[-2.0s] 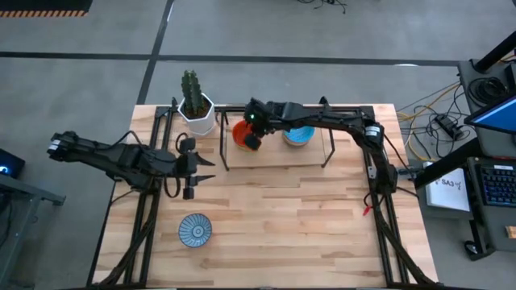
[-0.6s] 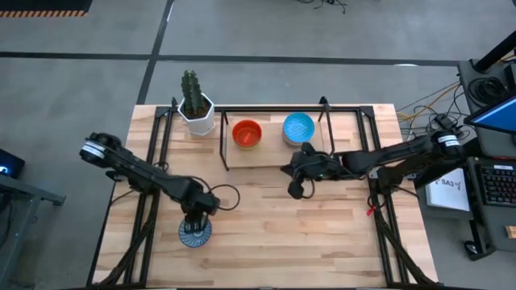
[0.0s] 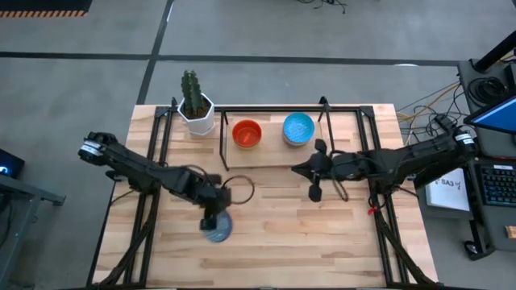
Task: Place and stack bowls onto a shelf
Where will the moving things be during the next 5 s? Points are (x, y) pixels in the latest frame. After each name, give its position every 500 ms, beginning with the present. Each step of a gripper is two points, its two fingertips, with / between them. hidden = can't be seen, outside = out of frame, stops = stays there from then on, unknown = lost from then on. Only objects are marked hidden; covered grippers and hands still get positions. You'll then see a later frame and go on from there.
blue patterned bowl: (217, 226) (265, 164) (283, 129) (290, 126) (296, 124) (295, 129) (294, 130) (295, 127) (297, 123) stops
robot's left gripper: (221, 210)/(221, 210) (265, 147)/(265, 147) (275, 115)/(275, 115) (285, 107)/(285, 107) (289, 110)/(290, 111) (291, 109)/(294, 114) (280, 111)/(282, 118) (243, 149)/(243, 158) (214, 150)/(214, 160) (213, 158)/(213, 167) (222, 161)/(221, 170)
robot's right gripper: (291, 168)/(291, 168) (296, 173)/(296, 173) (300, 197)/(300, 196) (303, 201)/(303, 200) (303, 201)/(303, 200) (303, 200)/(303, 200) (297, 163)/(297, 163) (288, 156)/(288, 156) (286, 139)/(286, 139) (290, 134)/(290, 134) (293, 132)/(293, 132)

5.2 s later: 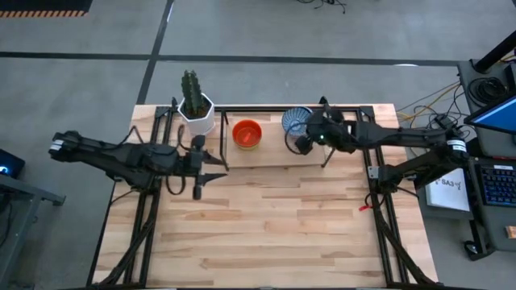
blue patterned bowl: (298, 122) (298, 122) (298, 122) (297, 123) (292, 126) (287, 129) (286, 129) stops
turquoise bowl: (298, 124) (298, 124) (298, 124) (297, 125) (292, 128) (287, 130) stops
robot's left gripper: (227, 164)/(227, 173) (251, 158)/(252, 166) (266, 151)/(267, 158) (271, 145)/(272, 152) (271, 145)/(273, 152) (275, 144)/(275, 152) (275, 136)/(275, 145) (277, 134)/(277, 143) (281, 140)/(278, 147) (282, 142)/(282, 143) (286, 139)/(286, 140)
robot's right gripper: (304, 123)/(304, 123) (320, 105)/(320, 105) (313, 106)/(313, 106) (310, 110)/(310, 110) (306, 114)/(306, 114) (302, 117)/(302, 117) (301, 117)/(301, 117) (301, 117)/(301, 117) (300, 118)/(300, 118) (298, 121)/(298, 121) (297, 123)/(297, 123)

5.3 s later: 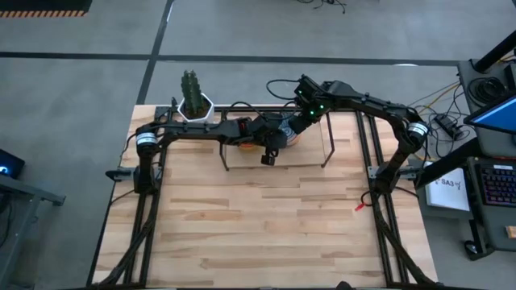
robot's left gripper: (286, 139)/(286, 140) (285, 134)/(284, 140) (284, 131)/(282, 140) (267, 138)/(265, 147) (255, 124)/(255, 133) (259, 121)/(259, 126) (263, 123)/(264, 127) (266, 125)/(267, 129) (260, 124)/(261, 128) (249, 142)/(249, 147) (248, 149)/(248, 153)
robot's right gripper: (298, 125)/(298, 125) (297, 127)/(297, 127) (302, 121)/(302, 121) (306, 117)/(306, 117) (304, 123)/(304, 123) (304, 124)/(304, 124) (302, 125)/(302, 125) (302, 126)/(302, 126) (305, 131)/(305, 131) (303, 147)/(303, 147) (293, 151)/(293, 151)

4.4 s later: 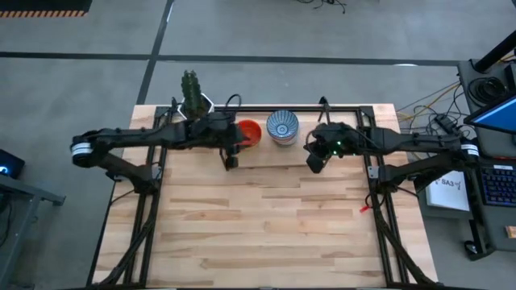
robot's left gripper: (251, 139)/(252, 144) (248, 148)/(248, 152) (248, 150)/(249, 155) (256, 136)/(256, 140) (262, 129)/(263, 133) (263, 126)/(263, 130) (264, 126)/(264, 130) (263, 127)/(264, 131) (264, 124)/(264, 124) (265, 127)/(265, 127) (270, 127)/(270, 127)
robot's right gripper: (303, 146)/(303, 146) (295, 146)/(295, 146) (289, 164)/(289, 164) (296, 139)/(296, 139) (302, 130)/(302, 130) (302, 128)/(302, 128) (300, 128)/(300, 128) (298, 125)/(298, 125) (301, 126)/(301, 126) (298, 130)/(298, 130) (297, 134)/(297, 134)

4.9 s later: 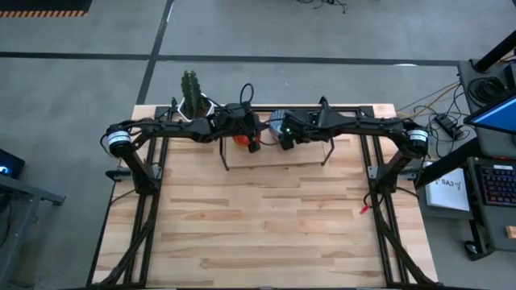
robot's left gripper: (269, 128)/(269, 128) (270, 128)/(270, 128) (266, 126)/(266, 126) (253, 136)/(253, 136) (252, 131)/(252, 131) (253, 131)/(253, 132) (246, 141)/(246, 146) (207, 149)/(207, 153) (197, 159)/(197, 163) stops
robot's right gripper: (297, 133)/(297, 133) (296, 136)/(296, 136) (299, 134)/(299, 134) (289, 145)/(289, 145) (297, 137)/(297, 137) (291, 150)/(293, 147) (291, 163)/(292, 158) (309, 159)/(309, 156) (322, 163)/(322, 160) (330, 164)/(331, 161) (329, 171)/(329, 168)

